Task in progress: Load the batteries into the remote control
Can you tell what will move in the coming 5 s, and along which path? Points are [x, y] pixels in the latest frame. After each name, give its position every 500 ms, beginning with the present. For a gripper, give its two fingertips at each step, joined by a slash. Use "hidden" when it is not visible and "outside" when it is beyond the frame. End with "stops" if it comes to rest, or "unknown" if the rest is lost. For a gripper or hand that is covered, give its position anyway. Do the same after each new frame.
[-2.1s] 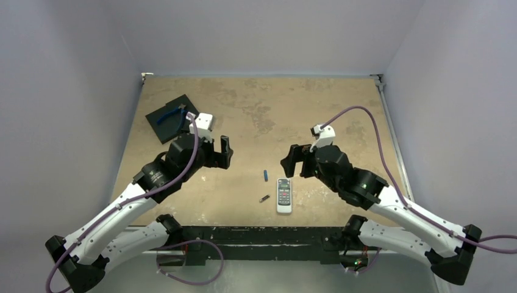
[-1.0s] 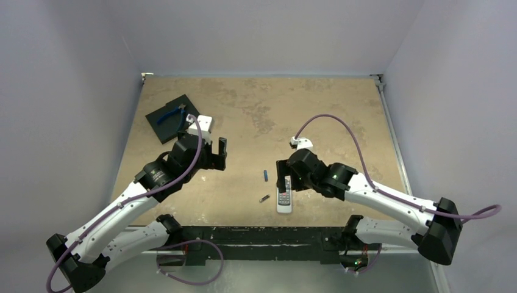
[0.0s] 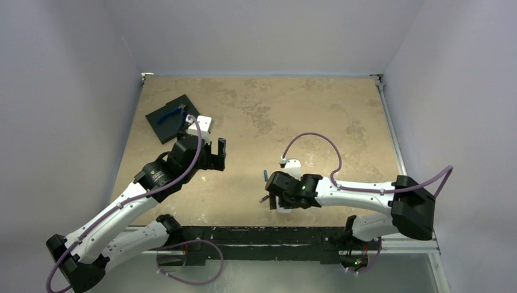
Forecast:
white remote control: [284, 196] hidden hidden hidden [285, 187] [280, 182] [270, 180] [260, 181] [255, 182] stops
robot's left gripper: [200, 149]/[225, 154] [200, 149]/[225, 154] [200, 149]/[224, 154] [200, 149]/[224, 154] [202, 150]/[226, 155] [216, 156]/[238, 161] [232, 165]/[248, 167] [237, 171]/[249, 171] [241, 176]/[247, 176] [244, 178]/[245, 178] [244, 179]/[245, 179]
robot's right gripper: [274, 203]/[295, 202] [275, 205]/[294, 205] [275, 206]/[292, 205] [277, 206]/[292, 206] [278, 202]/[292, 202] [276, 196]/[290, 192] [269, 195]/[280, 184] [267, 197]/[274, 182] [265, 196]/[270, 180] stops

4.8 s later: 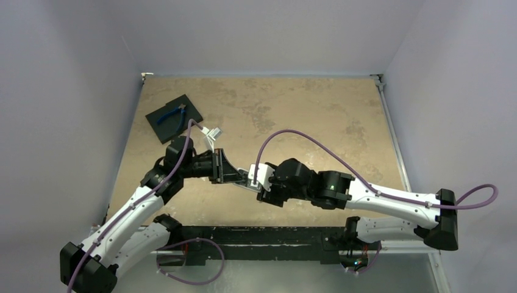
white remote control: [251, 181] [251, 182] [251, 180] [253, 176] [253, 177] [253, 177] [254, 177] [258, 176] [264, 176] stops
robot's left gripper: [244, 178]/[245, 178] [243, 181]/[244, 181] [242, 178]/[243, 177] [242, 175]/[243, 174] [243, 176]/[243, 175] [243, 178]/[243, 177] [243, 177]/[243, 175] [241, 180]/[243, 174] [239, 182]/[244, 175] [235, 174]/[243, 170] [231, 169]/[242, 171]
robot's right gripper: [263, 195]/[267, 178] [263, 195]/[269, 173] [260, 193]/[267, 170] [256, 201]/[263, 178] [255, 192]/[263, 173] [257, 185]/[264, 171] [259, 180]/[260, 178] [263, 178]/[264, 175] [268, 182]/[270, 179] [272, 178]/[274, 175] [268, 176]/[270, 172]

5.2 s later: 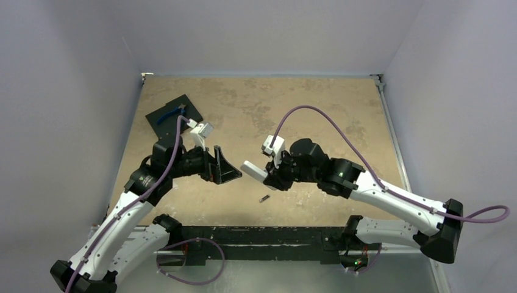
white remote control: [259, 176] [254, 186] [251, 189] [249, 191] [249, 191] [249, 187] [248, 180] [249, 175] stops
small white battery cover: [271, 185] [267, 194] [265, 197] [263, 199] [263, 199] [262, 194] [262, 185] [263, 177] stops
robot's left gripper: [228, 168]/[241, 173] [229, 174]/[240, 183] [235, 180]/[239, 191] [236, 184]/[238, 190] [238, 187]/[238, 188] [238, 184]/[239, 185] [238, 178]/[239, 179] [239, 173]/[240, 173] stops
robot's right gripper: [265, 180]/[266, 177] [260, 190]/[260, 188] [255, 195]/[255, 193] [254, 195]/[254, 192] [254, 194]/[254, 192] [257, 190]/[260, 181] [268, 183]/[276, 175] [270, 184]/[279, 181] [266, 177]/[272, 176] stops

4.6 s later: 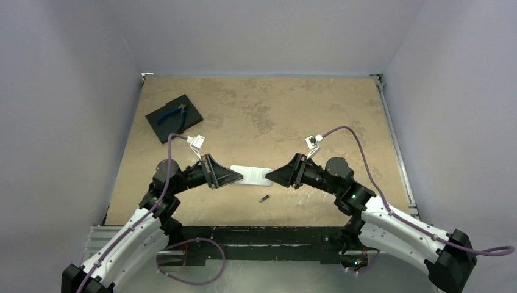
white remote control: [251, 176] [251, 176] [251, 176] [251, 176] [251, 176] [246, 176] [241, 177] stops
small white battery cover: [267, 177] [267, 176] [267, 178] [271, 178] [275, 177] [277, 167] [279, 157] [286, 152] [289, 148] stops
robot's right gripper: [267, 175]/[271, 175] [267, 175]/[270, 175] [268, 176]/[271, 176] [272, 176]/[274, 176] [275, 175]/[275, 175] [280, 165]/[280, 165] [277, 155]/[277, 155] [286, 147]/[286, 147] [289, 144]/[289, 144] stops

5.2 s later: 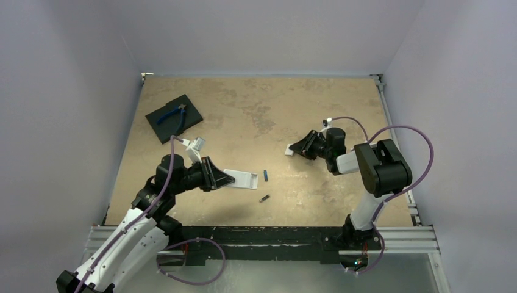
robot's right gripper: [290, 146]/[292, 148] [293, 145]/[299, 149] [301, 143]/[309, 146] [286, 161]/[295, 160] [274, 170]/[284, 168] [267, 173]/[277, 170] [261, 175]/[270, 173] [261, 176]/[268, 174] [263, 179]/[268, 177] [264, 178]/[265, 177] [266, 174]/[268, 174]

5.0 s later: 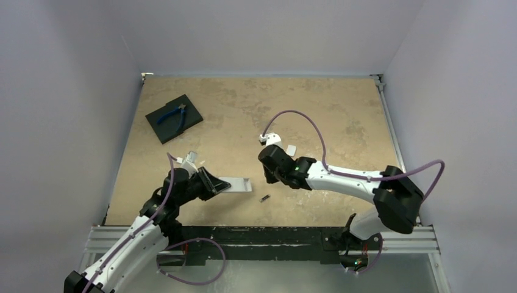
white remote control: [234, 185] [237, 185] [245, 187] [244, 190] [241, 191] [241, 194] [241, 195] stops
blue battery: hidden [270, 172] [271, 176] [271, 176] [271, 177] [270, 178] [267, 183] [261, 192] [258, 191] [257, 190] [254, 185]
robot's left gripper: [228, 186]/[229, 185] [230, 185]/[231, 183] [239, 189]/[241, 186] [234, 192]/[238, 187] [229, 194]/[234, 190] [223, 196]/[230, 192] [225, 188]/[230, 186] [230, 181]/[230, 181] [231, 183]/[231, 183] [231, 188]/[231, 188] [236, 196]/[236, 196]
robot's right gripper: [266, 174]/[268, 173] [271, 178]/[273, 177] [273, 181]/[274, 180] [273, 181]/[274, 181] [273, 181]/[274, 181] [272, 182]/[273, 182] [267, 187]/[269, 187] [263, 196]/[265, 196] [261, 195]/[262, 194] stops

